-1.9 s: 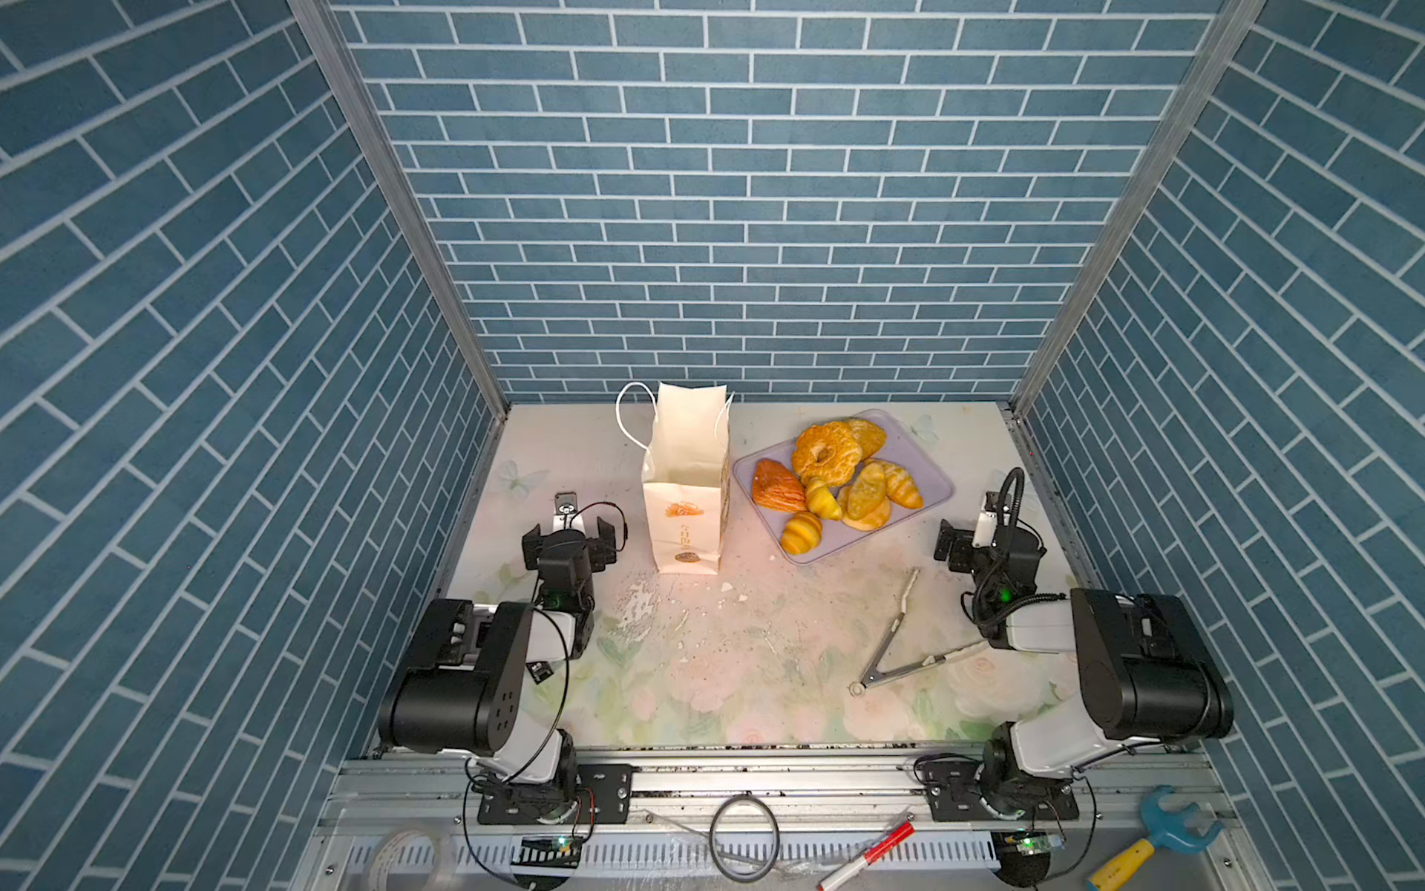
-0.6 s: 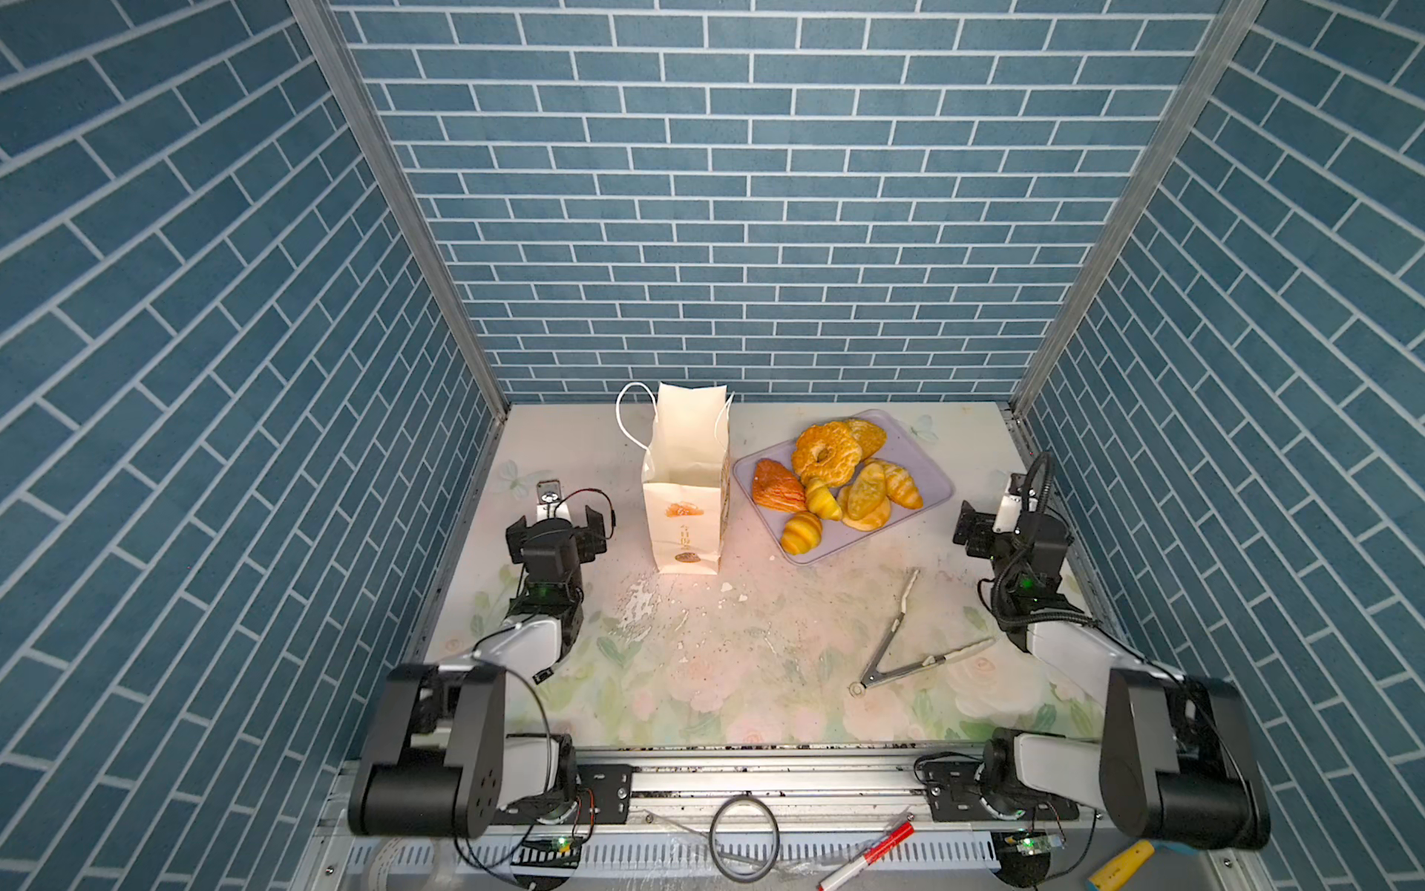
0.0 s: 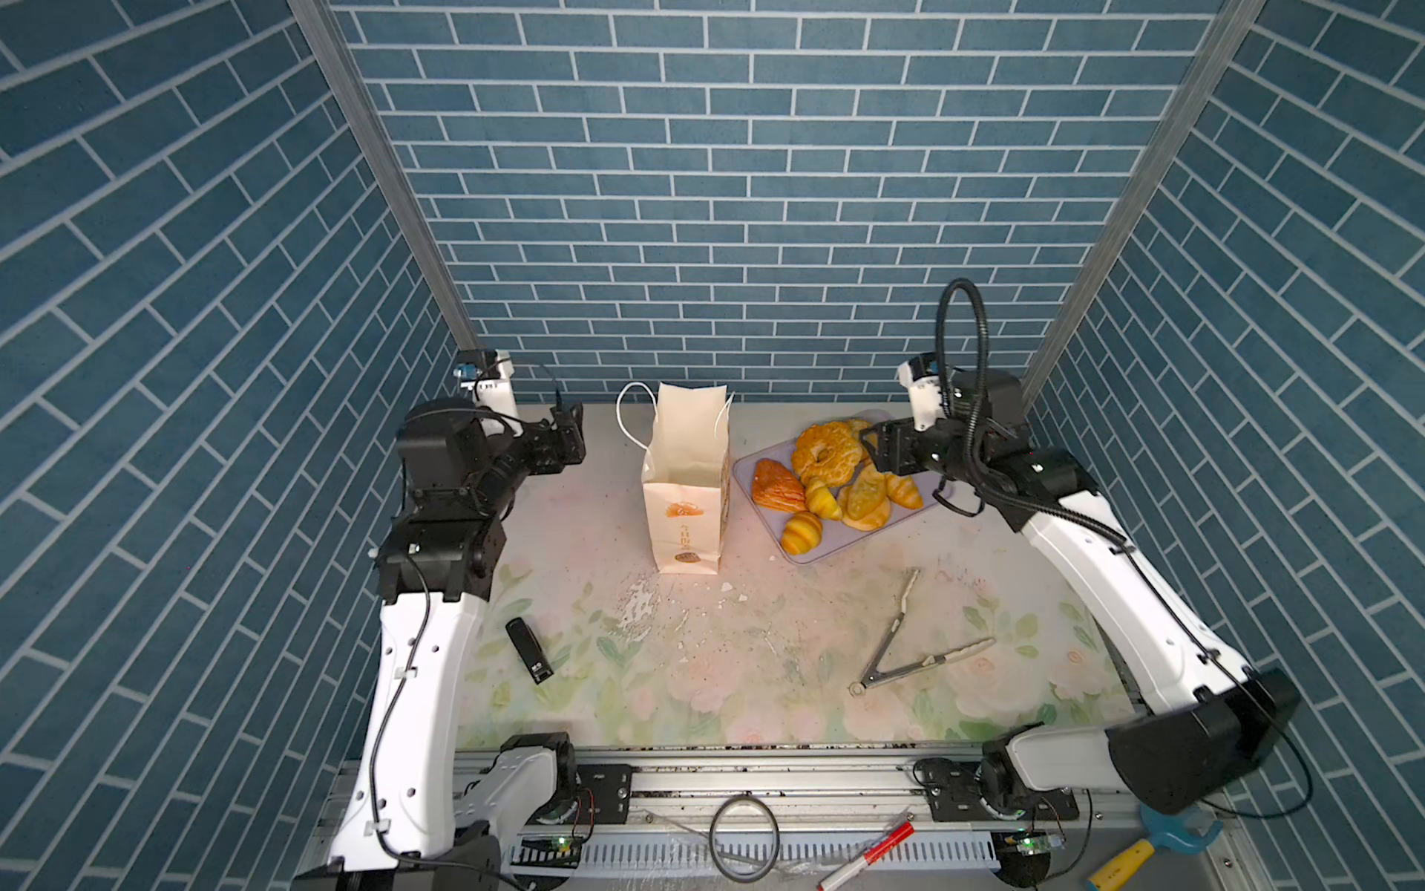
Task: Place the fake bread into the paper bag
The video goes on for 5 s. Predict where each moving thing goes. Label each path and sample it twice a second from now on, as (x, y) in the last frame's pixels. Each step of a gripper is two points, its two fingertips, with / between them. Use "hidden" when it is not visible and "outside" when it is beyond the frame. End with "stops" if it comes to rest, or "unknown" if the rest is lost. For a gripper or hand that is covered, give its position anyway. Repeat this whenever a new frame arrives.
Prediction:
paper bag: (688, 479) (688, 479) (688, 479) (685, 498) (679, 510) (677, 510) (675, 512) (701, 516) (712, 517) stops
robot's left gripper: (516, 410)/(578, 404) (597, 414)/(639, 410) (639, 422)/(639, 422) (629, 444)/(629, 444) (625, 463)/(625, 463) (621, 474)/(621, 474) (620, 478)/(620, 478) (627, 486)/(627, 486) (619, 490)/(639, 479) (590, 447)/(626, 437) (556, 451)/(596, 438)
robot's right gripper: (861, 435)/(900, 428) (764, 448)/(796, 434) (746, 444)/(777, 430) (761, 441)/(795, 431) (753, 446)/(785, 437) (702, 450)/(729, 437) (689, 444)/(691, 444) (719, 448)/(719, 448) (720, 451)/(751, 443) (793, 402)/(847, 400) (918, 497)/(966, 524)

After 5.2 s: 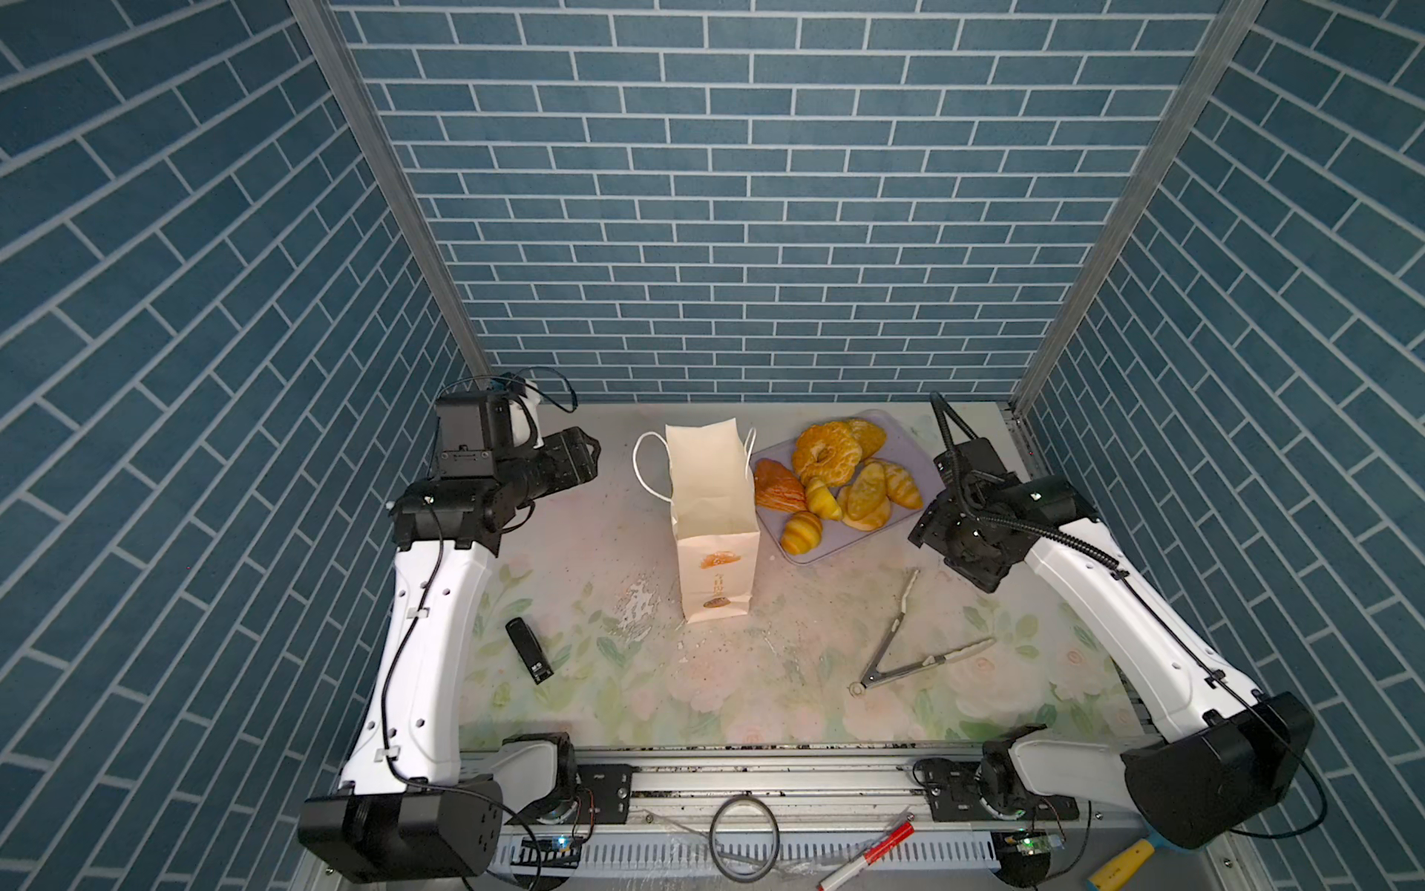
metal tongs with white tips: (908, 642) (908, 642) (908, 642) (908, 642) (909, 642) (913, 636) (919, 618) (927, 601) stops
robot's right gripper: (921, 539)/(967, 570) (908, 586)/(950, 625) (893, 602)/(935, 648) (893, 617)/(935, 663) (890, 625)/(928, 666) (897, 628)/(927, 662) (899, 601)/(932, 631) (930, 566)/(968, 592) (916, 562)/(957, 605) (906, 588)/(939, 632) (902, 590)/(932, 628)

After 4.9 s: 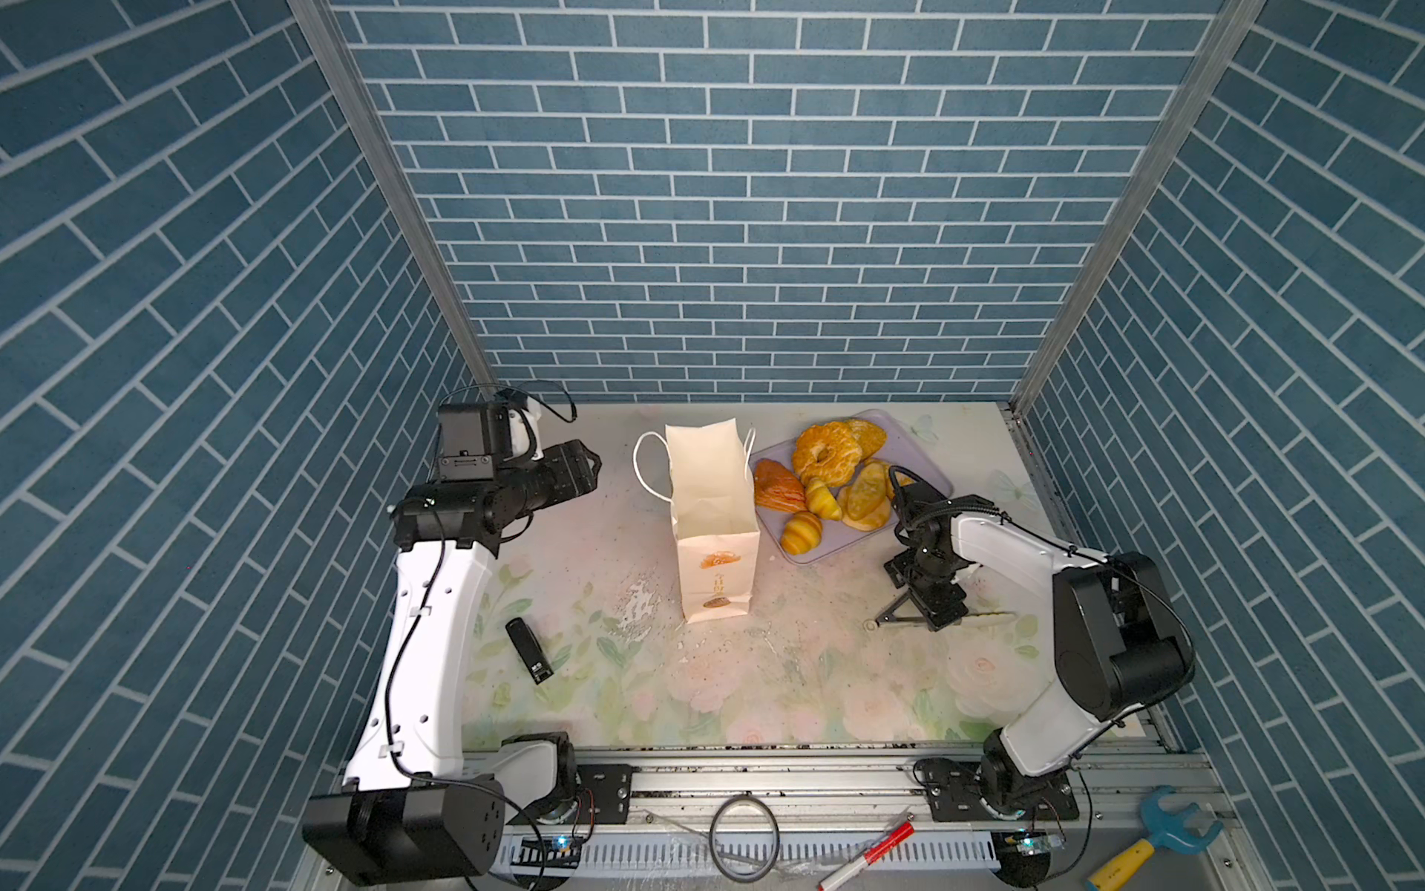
metal tongs with white tips: (929, 599) (933, 596) (942, 586) (942, 579) (942, 579) (942, 579) (942, 580) (950, 568) (971, 535) (915, 508) (859, 481)
robot's right gripper: (901, 589)/(932, 629) (905, 596)/(929, 625) (921, 599)/(951, 614) (924, 601)/(969, 610) (926, 594)/(970, 618) (921, 595)/(961, 616) (922, 601)/(959, 617) (934, 605)/(960, 615) (955, 562)/(985, 570) (952, 520)/(984, 525) (866, 501)/(891, 495)

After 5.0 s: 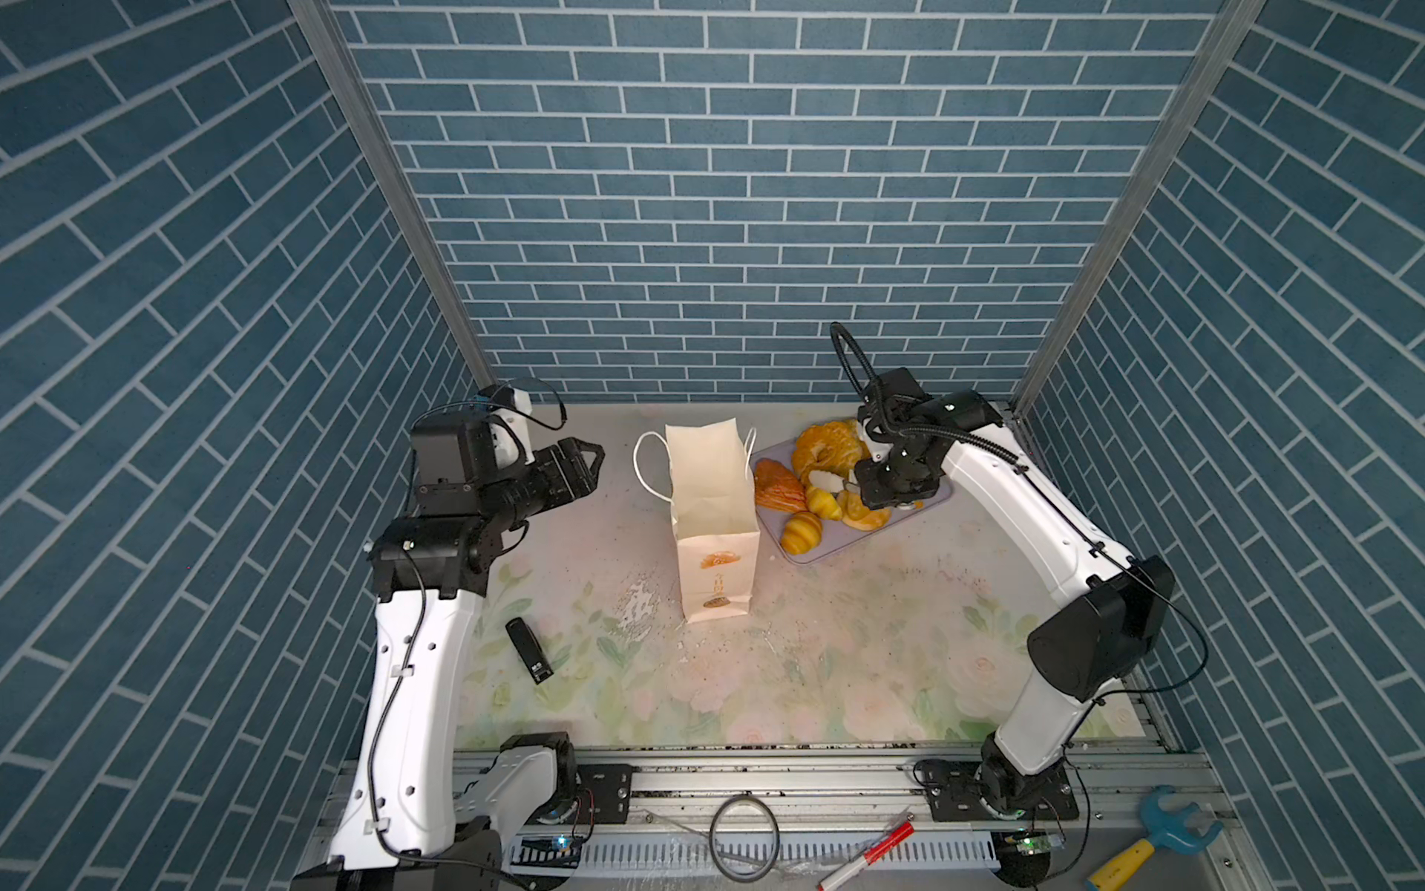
metal tongs with white tips: (859, 481) (837, 486) (837, 490) (843, 484) (852, 459) (822, 390) (737, 424) (721, 456) (718, 440) (794, 369) (847, 452)
small yellow bread roll: (822, 499) (822, 499) (822, 499) (823, 489) (825, 458) (782, 370) (691, 402) (693, 457) (706, 505) stops
robot's left gripper: (562, 466)/(602, 451) (586, 455)/(627, 442) (607, 439)/(649, 432) (616, 447)/(657, 441) (636, 460)/(660, 456) (645, 463)/(646, 463) (635, 470)/(635, 470) (633, 469)/(633, 469) (635, 467)/(635, 467) stops
robot's right gripper: (866, 501)/(891, 495) (844, 505)/(862, 498) (841, 509)/(860, 501) (848, 512)/(862, 506) (853, 490)/(866, 485) (845, 406)/(860, 402) (762, 452)/(775, 443) (755, 490)/(767, 479) (743, 479)/(764, 459) (801, 399)/(826, 386) (870, 466)/(896, 463)

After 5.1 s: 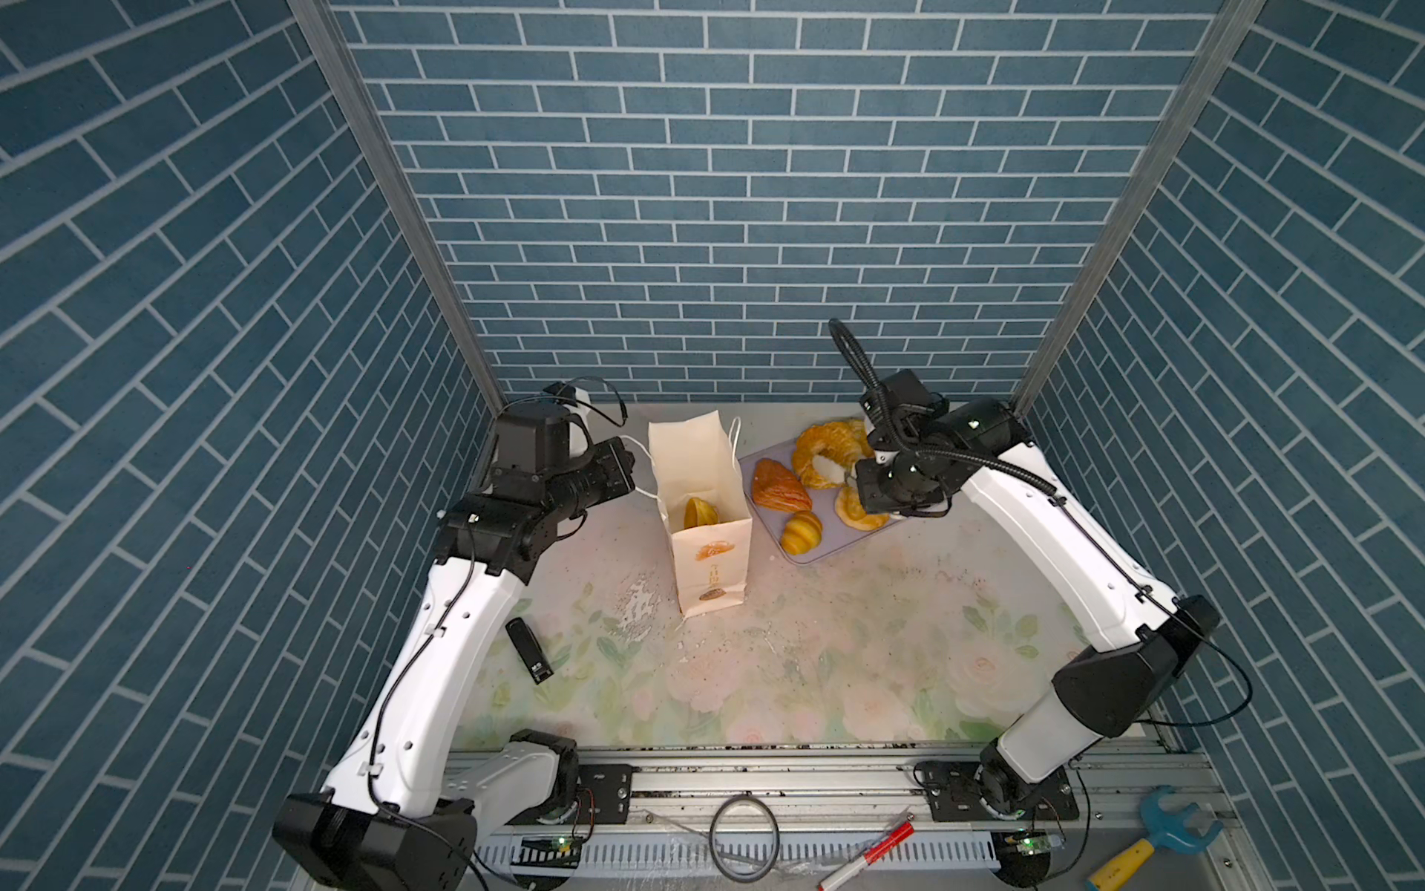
metal tongs with white tips: (855, 477) (830, 517) (823, 523) (831, 491) (851, 417) (754, 385) (721, 448) (724, 445) (724, 405) (845, 423) (900, 491)
round striped bread roll: (802, 532) (802, 532) (800, 534) (806, 487) (817, 385) (712, 352) (688, 429) (695, 467) (686, 521) (697, 522) (708, 523)
robot's right gripper: (864, 498)/(888, 496) (832, 537)/(857, 536) (818, 550)/(840, 549) (835, 535)/(852, 534) (859, 450)/(875, 449) (747, 432)/(760, 422) (754, 471)/(767, 461) (747, 489)/(768, 471) (752, 439)/(778, 421) (910, 441)/(941, 439) (896, 513)/(924, 518)

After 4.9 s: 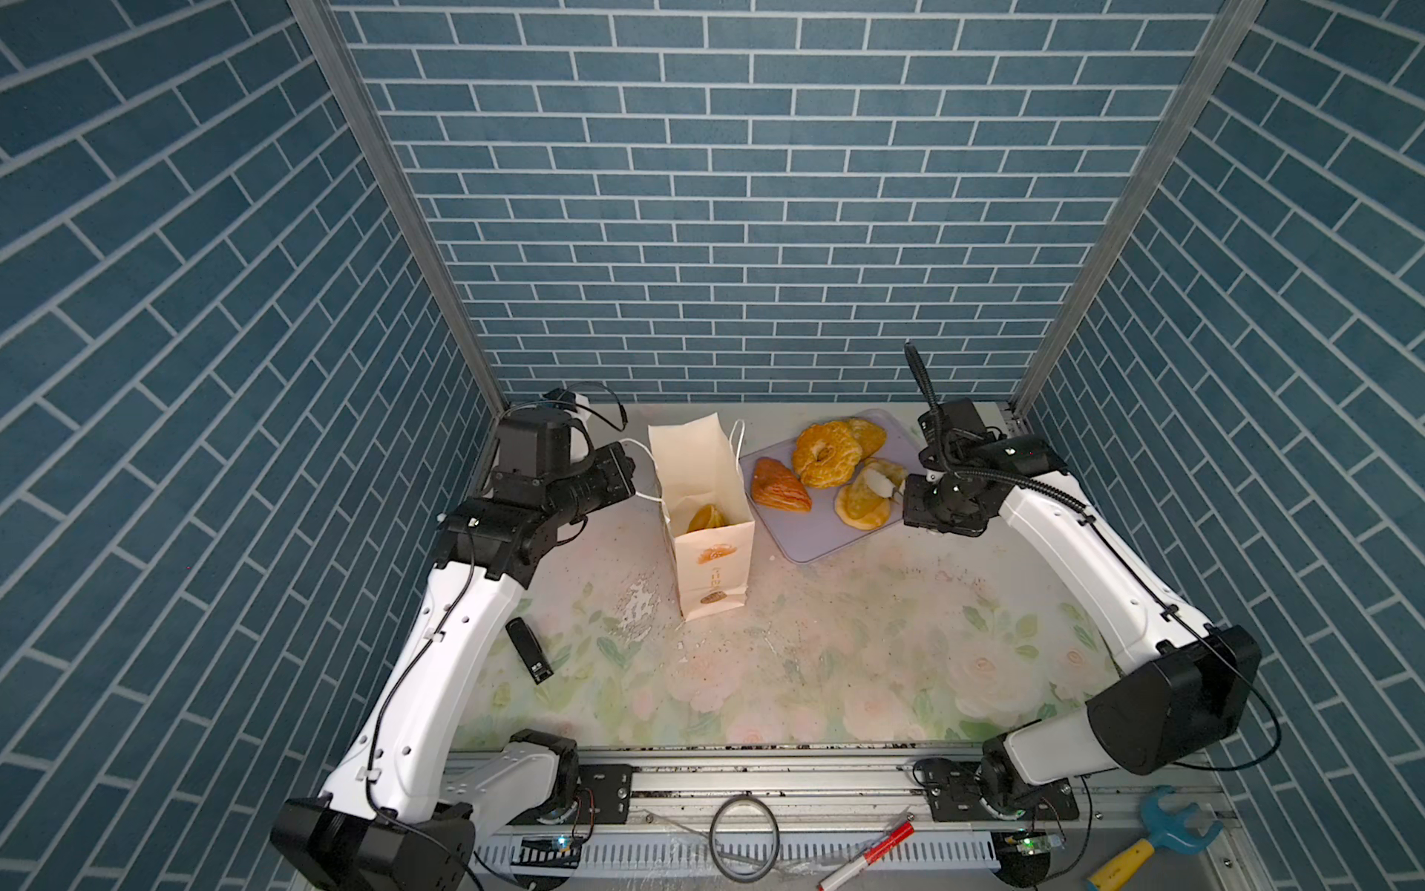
metal tongs with white tips: (904, 490) (882, 495) (884, 490) (891, 463) (849, 401) (719, 459) (729, 466) (740, 432) (833, 394) (925, 469) (917, 479)
long flat golden bread: (866, 495) (864, 492) (864, 488) (863, 450) (814, 366) (667, 434) (689, 471) (700, 530) stops
robot's right gripper: (906, 514)/(933, 518) (879, 518)/(906, 522) (882, 513)/(899, 515) (896, 503)/(912, 505) (868, 413)/(883, 410) (749, 488)/(760, 476) (759, 505)/(776, 488) (755, 464)/(779, 444) (863, 422)/(893, 410) (935, 497)/(964, 495) (922, 500)/(947, 499)

